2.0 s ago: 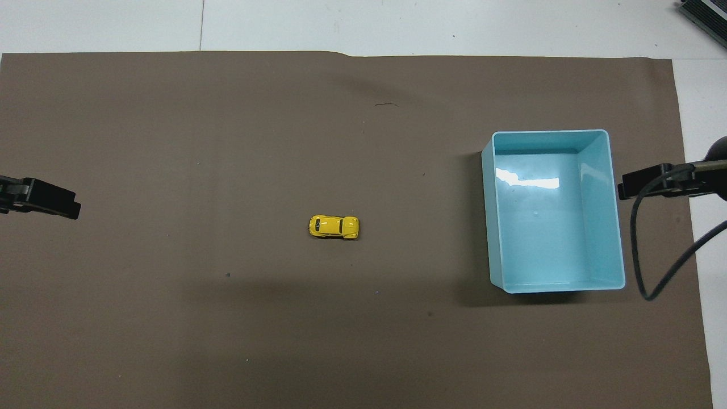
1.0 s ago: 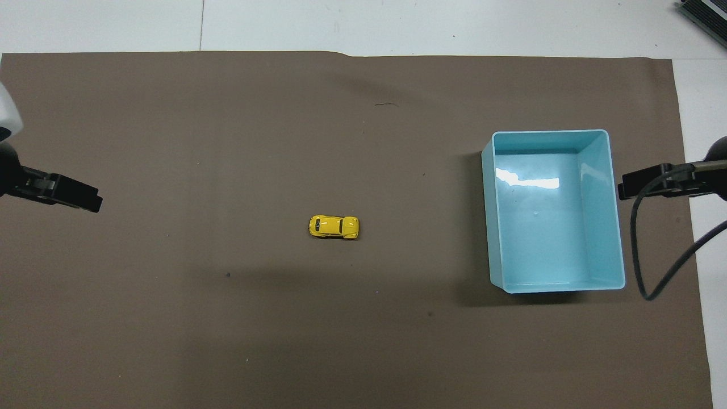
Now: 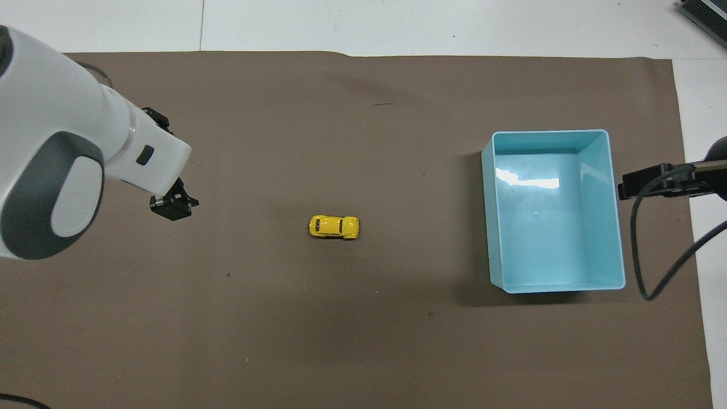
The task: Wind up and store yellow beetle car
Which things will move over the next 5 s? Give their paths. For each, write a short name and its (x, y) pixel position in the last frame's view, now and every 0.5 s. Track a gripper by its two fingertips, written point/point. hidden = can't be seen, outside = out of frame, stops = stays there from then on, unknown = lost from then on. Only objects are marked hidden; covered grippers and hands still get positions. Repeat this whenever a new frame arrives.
yellow beetle toy car: (334, 227) (334, 227) (334, 227) (334, 227) (332, 227) (325, 224) (300, 220) (274, 216) (265, 216) (269, 219) (335, 225)
robot's left gripper: (189, 200)/(176, 149) (267, 206)/(262, 161) (313, 234)/(310, 193) (342, 249)/(338, 210) (340, 237)/(337, 215) (329, 233)/(327, 215) (301, 228)/(299, 209) (275, 225)/(274, 206) (248, 221)/(248, 202) (230, 227)/(230, 186) (219, 204)/(198, 166)
robot's right gripper: (688, 189)/(624, 192) (688, 189)/(624, 192) (688, 189)/(624, 192) (689, 189)/(624, 191) (691, 189)/(626, 191) (693, 189)/(628, 191) (695, 190)/(630, 191) (695, 190)/(631, 193) (695, 190)/(630, 196) (694, 194)/(631, 203) (689, 190)/(630, 209)

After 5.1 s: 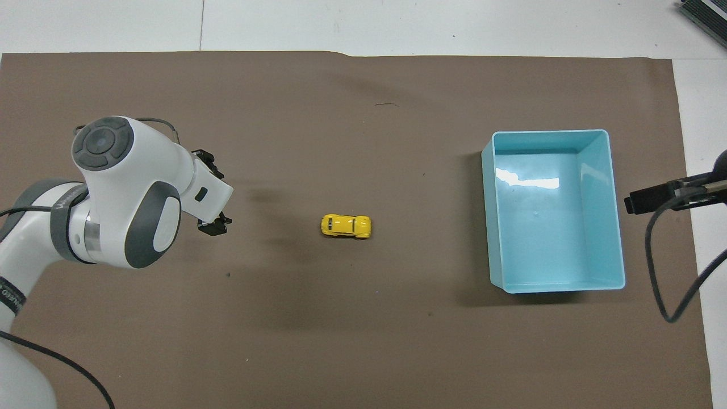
yellow beetle toy car: (346, 226) (461, 233) (462, 233) (462, 233) (462, 233) (462, 233) (462, 233) (462, 233) (462, 233) (458, 232) (447, 221)
robot's left gripper: (216, 199)/(191, 163) (174, 167)/(125, 151) (76, 161)/(15, 158) (64, 177)/(0, 183) (49, 195)/outside (47, 193)/outside stops
robot's right gripper: (686, 189)/(628, 211) (662, 182)/(617, 224) (587, 181)/(563, 234) (550, 175)/(539, 227) (509, 177)/(505, 225) (496, 187)/(494, 233) (479, 193)/(477, 236) (460, 199)/(459, 238) (459, 209)/(459, 246) (455, 221)/(455, 240) (437, 211)/(437, 231)

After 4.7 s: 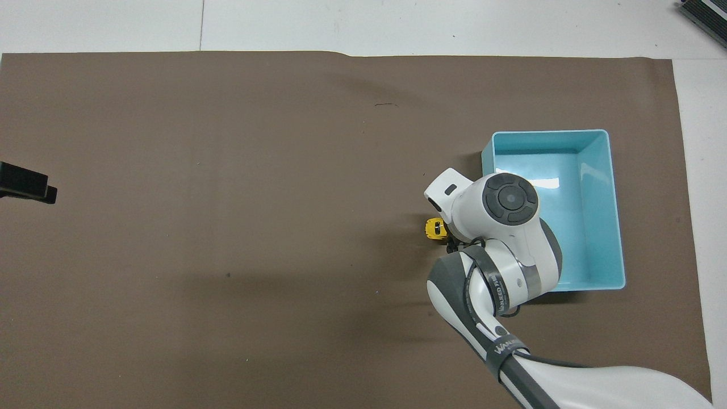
yellow beetle toy car: (451, 228) (445, 216) (485, 204) (532, 210) (559, 216) (552, 225) (544, 234) stops
robot's right gripper: (447, 218)/(448, 237) (442, 204)/(442, 225) (506, 192)/(504, 214) (565, 193)/(567, 215) (553, 208)/(556, 229) (543, 218)/(546, 238) (537, 225)/(540, 244) (540, 210)/(546, 248) (560, 179)/(562, 223) (587, 162)/(573, 208) (635, 175)/(592, 208)

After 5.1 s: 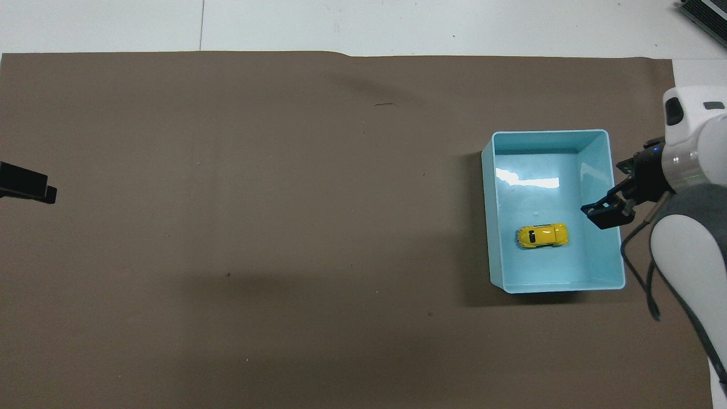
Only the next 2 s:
robot's right gripper: (642, 176)/(595, 205) (663, 184)/(604, 181) (684, 181)/(624, 172) (682, 174)/(622, 165) (683, 173)/(622, 165)

